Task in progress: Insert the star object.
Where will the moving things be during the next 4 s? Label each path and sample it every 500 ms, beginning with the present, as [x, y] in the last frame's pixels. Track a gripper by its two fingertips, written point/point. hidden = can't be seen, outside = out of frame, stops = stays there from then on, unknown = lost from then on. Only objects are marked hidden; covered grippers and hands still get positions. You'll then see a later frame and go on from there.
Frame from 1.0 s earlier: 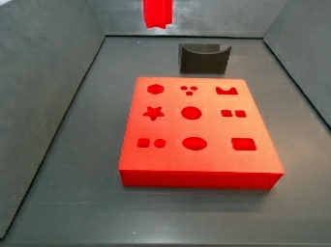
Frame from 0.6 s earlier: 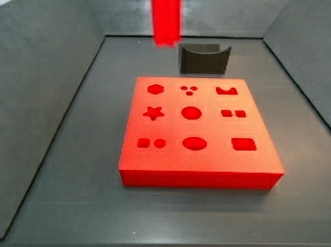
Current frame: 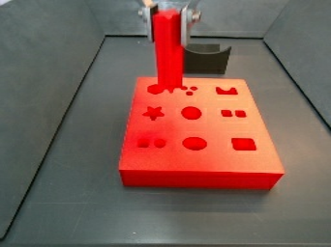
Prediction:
red star peg: [169, 51] [156, 64] [158, 77] [153, 84] [151, 91] [150, 97] [148, 107] [147, 111] [146, 111]
gripper: [182, 41]/[156, 39] [170, 58]/[147, 52] [170, 73]/[149, 66] [164, 82]/[144, 74] [163, 90]/[143, 83] [161, 99]/[142, 91] [158, 111]/[141, 103] [158, 112]/[141, 104] [157, 113]/[140, 105]

